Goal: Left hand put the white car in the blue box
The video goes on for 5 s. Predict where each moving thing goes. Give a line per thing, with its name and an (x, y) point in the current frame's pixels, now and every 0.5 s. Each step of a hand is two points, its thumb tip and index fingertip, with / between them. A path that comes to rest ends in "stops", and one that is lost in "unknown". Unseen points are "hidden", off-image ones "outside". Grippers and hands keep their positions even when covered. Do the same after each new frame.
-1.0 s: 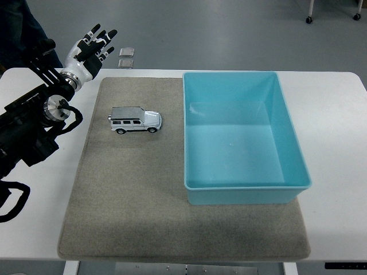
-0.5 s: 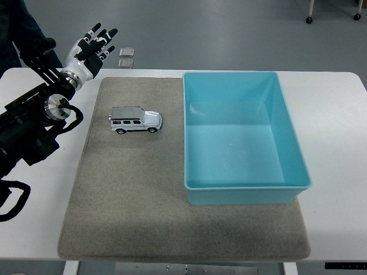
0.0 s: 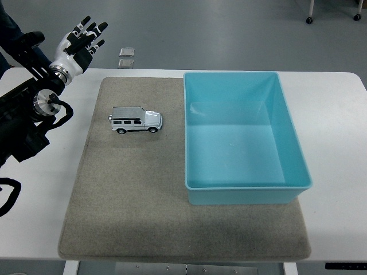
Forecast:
white toy car: (135, 120) (135, 120) (135, 120) (135, 120) (135, 120) (135, 120) (135, 120) (135, 120) (137, 118) (138, 113) (140, 110)
black and white robot hand: (106, 25)/(89, 17) (109, 24)/(93, 15) (133, 47)/(118, 23) (143, 77)/(141, 40) (135, 105)/(149, 65) (125, 123)/(148, 86) (126, 129)/(150, 95) (125, 131)/(150, 96) (125, 129)/(145, 104) (126, 121)/(141, 101) (128, 117)/(142, 98)

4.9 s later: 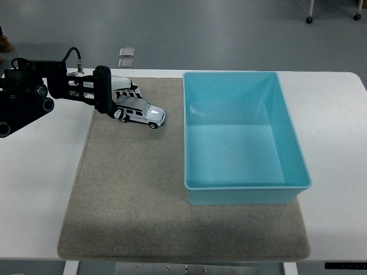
white toy car: (139, 112) (143, 102) (151, 79) (170, 69) (204, 83) (208, 102) (214, 125) (218, 145) (220, 156) stops
black and white robot hand: (127, 119)/(142, 100) (131, 110)/(145, 90) (139, 88)/(151, 66) (157, 77)/(170, 53) (191, 91)/(207, 66) (202, 105)/(218, 81) (201, 122)/(221, 95) (194, 110)/(216, 76) (182, 88)/(199, 47) (162, 61)/(162, 19) (147, 42)/(133, 14)

